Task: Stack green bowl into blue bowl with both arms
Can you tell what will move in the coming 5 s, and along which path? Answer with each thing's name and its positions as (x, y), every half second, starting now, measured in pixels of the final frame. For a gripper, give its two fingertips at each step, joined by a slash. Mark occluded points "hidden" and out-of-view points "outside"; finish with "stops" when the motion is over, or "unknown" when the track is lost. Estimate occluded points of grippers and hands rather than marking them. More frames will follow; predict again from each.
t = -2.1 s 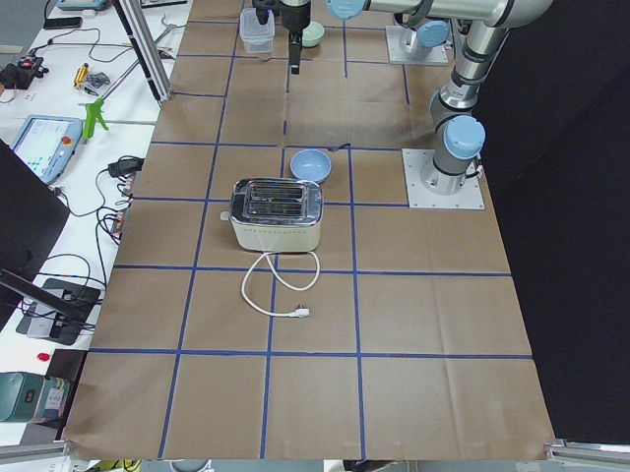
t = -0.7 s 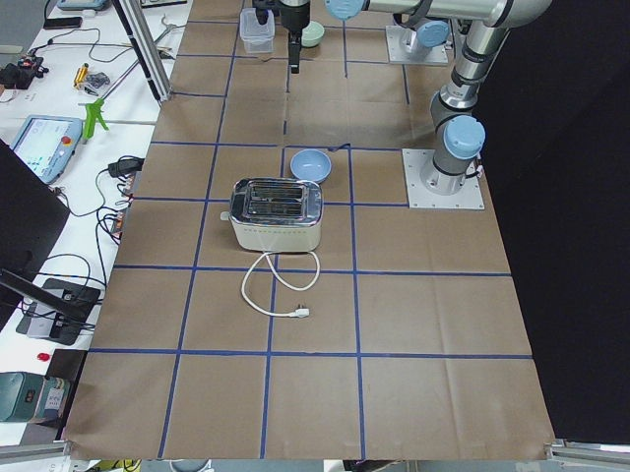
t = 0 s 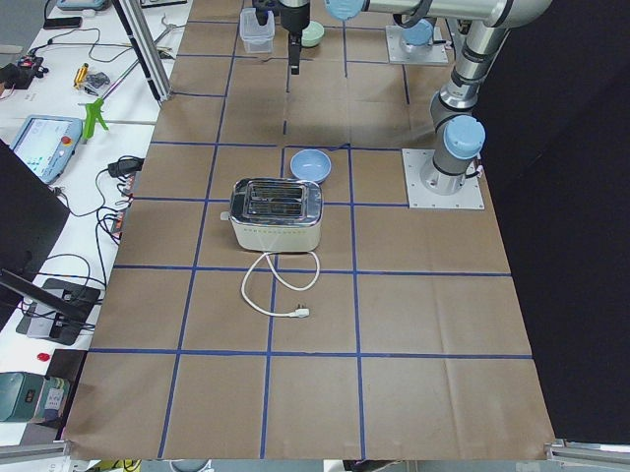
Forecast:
blue bowl: (310, 166) (310, 166) (310, 166) (310, 166) (310, 166) (310, 166) (304, 147) (296, 123) (287, 99) (286, 95) (285, 94)
robot's left gripper: (295, 75)/(297, 55) (297, 80)/(298, 60) (308, 119)/(310, 99) (309, 151)/(310, 132) (312, 162)/(312, 144) (313, 159)/(313, 151) (310, 153)/(310, 152) (297, 121)/(297, 120) (291, 90)/(291, 90) (293, 80)/(293, 80) (290, 85)/(290, 83)
robot's right gripper: outside outside (313, 3)/outside (312, 9)/outside (313, 17)/(314, 6) (312, 27)/(313, 16) (317, 34)/(318, 23) (312, 32)/(313, 24) (312, 28)/(312, 27) (305, 13)/(305, 13) outside

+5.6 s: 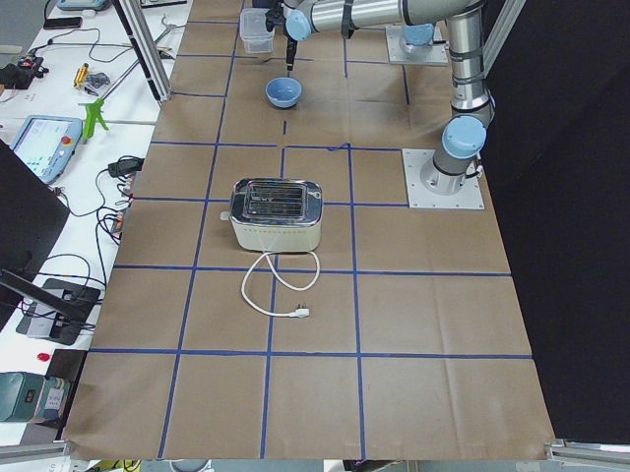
green bowl: hidden hidden hidden hidden (283, 62) (283, 75) (283, 87) stops
robot's left gripper: (290, 74)/(292, 63) (297, 67)/(300, 52) (299, 75)/(303, 58) (304, 75)/(306, 56) stops
robot's right gripper: outside outside (298, 1)/(298, 0) (296, 26)/(297, 25) (292, 54)/(293, 54) (291, 69)/(291, 69) (288, 72)/(289, 70) (279, 67)/(286, 55) (287, 38)/(292, 23) (298, 1)/outside outside

